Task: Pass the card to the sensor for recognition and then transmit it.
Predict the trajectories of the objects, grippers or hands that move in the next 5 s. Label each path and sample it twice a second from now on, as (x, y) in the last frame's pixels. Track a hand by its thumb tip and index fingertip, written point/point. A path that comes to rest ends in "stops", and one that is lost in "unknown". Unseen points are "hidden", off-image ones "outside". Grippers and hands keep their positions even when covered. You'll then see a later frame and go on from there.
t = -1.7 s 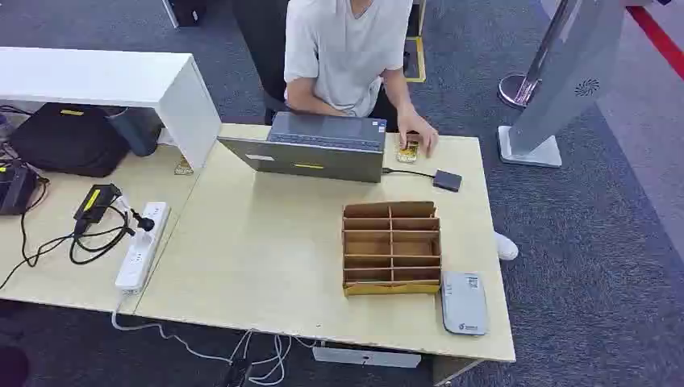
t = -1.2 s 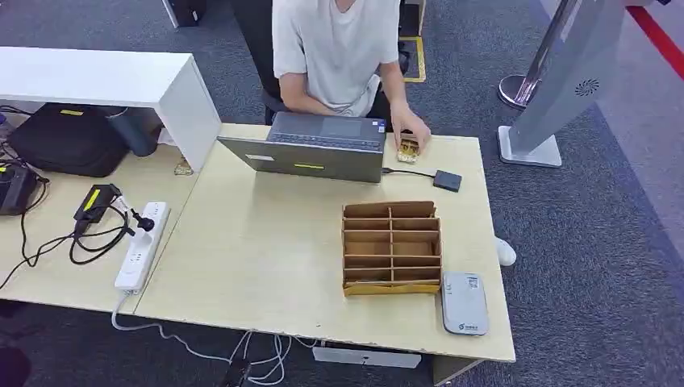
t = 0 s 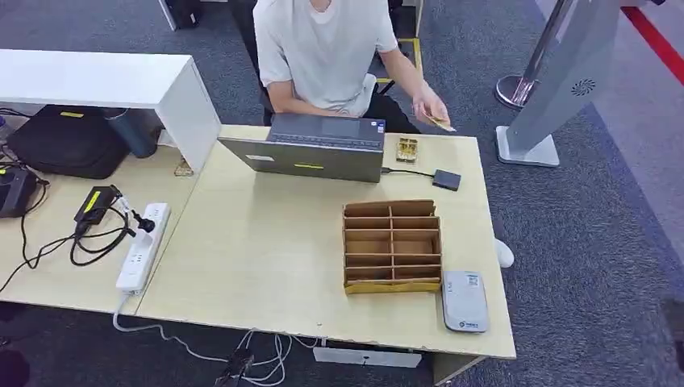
yellow printed card: (440, 123) (461, 109) (481, 96) (494, 88) hidden hidden hidden (449, 131) (465, 149) (483, 220) (478, 243)
yellow printed card: (407, 150) (407, 150) (407, 150) (407, 150) (407, 150) (407, 150) (407, 150) (407, 149) (407, 148) (413, 133) (410, 207)
human hand on the right: (426, 120)/(442, 124) (454, 107)/(464, 114) (482, 93)/(486, 103) (483, 94)/(482, 107) (450, 113)/(446, 128) (442, 117)/(435, 132) (434, 121)/(424, 136) (418, 129)/(418, 140) (392, 140)/(417, 146) (407, 120)/(429, 127) (401, 187)/(416, 194)
five-fingered robot hand: outside outside outside (496, 117)/(525, 61) (475, 123)/(484, 63) (460, 123)/(468, 81) (445, 124)/(451, 99) (443, 131)/(448, 117) (462, 149)/(466, 136) (482, 221)/(483, 210) (476, 245)/(476, 233)

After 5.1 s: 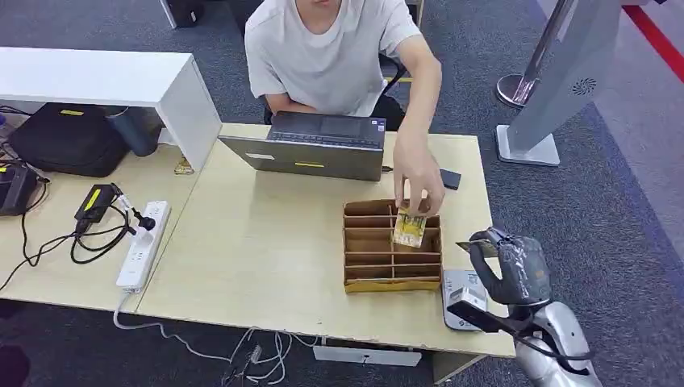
yellow printed card: (477, 247) (472, 274) (486, 297) (495, 273) (497, 201) (478, 149) (434, 107) (409, 129) (405, 144) stops
yellow printed card: (409, 227) (424, 255) (414, 264) (407, 268) hidden hidden hidden hidden hidden hidden hidden
human hand on the right: (399, 205)/(414, 213) (411, 248)/(436, 255) (404, 259)/(435, 268) (400, 260)/(425, 273) (433, 220)/(438, 243) (472, 146)/(467, 179) (437, 106)/(432, 139) (408, 117)/(418, 129) (396, 131)/(405, 138) (393, 138)/(406, 144) (392, 143)/(411, 150)
five-fingered robot hand: (474, 249)/(474, 237) (465, 273)/(469, 263) (480, 294)/(483, 283) (489, 270)/(492, 259) (489, 200)/(492, 190) (470, 151)/(477, 137) (431, 115)/(432, 102) (402, 156)/(408, 81) (414, 221)/(426, 157) (414, 266)/(419, 208) (410, 306)/(406, 253)

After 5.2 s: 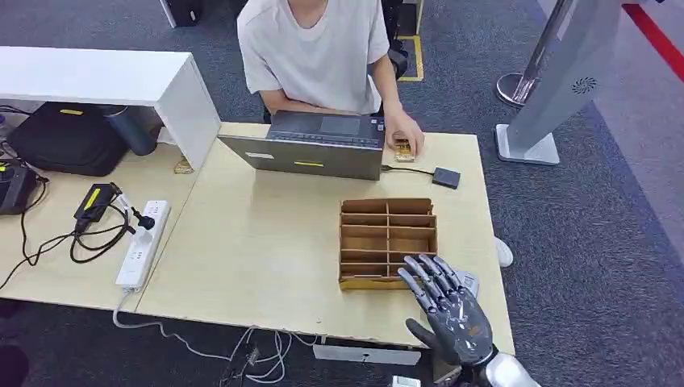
yellow printed card: hidden hidden hidden hidden hidden hidden hidden hidden (409, 280) (409, 262) (408, 180)
human hand on the left: (356, 113)/(364, 121) (335, 112)/(345, 121) (346, 110)/(354, 119) stops
five-fingered robot hand: (408, 322)/(401, 270) (403, 313)/(391, 263) (413, 296)/(403, 243) (417, 291)/(408, 236) (405, 295)/(398, 241) (402, 297)/(395, 243) (404, 293)/(400, 254) (408, 284)/(405, 273) (410, 284)/(405, 275) (409, 263)/(407, 250) (411, 182)/(410, 169)

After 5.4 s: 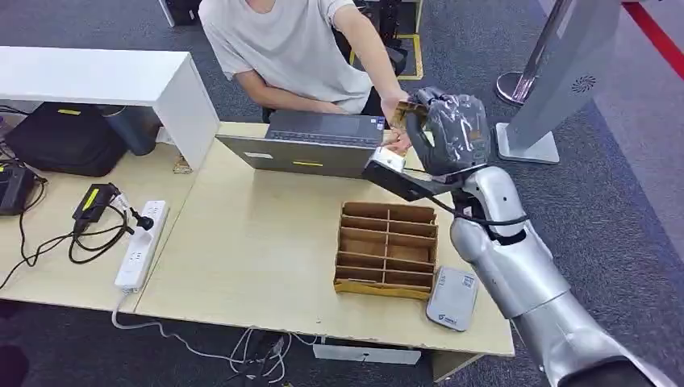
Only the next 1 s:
yellow printed card: (407, 114) (411, 87) (420, 117)
human hand on the right: (388, 138)/(400, 150) (411, 80)/(401, 93) (430, 108)/(419, 121)
five-fingered robot hand: (411, 118)/(411, 104) (408, 97)/(418, 80) (415, 135)/(424, 61)

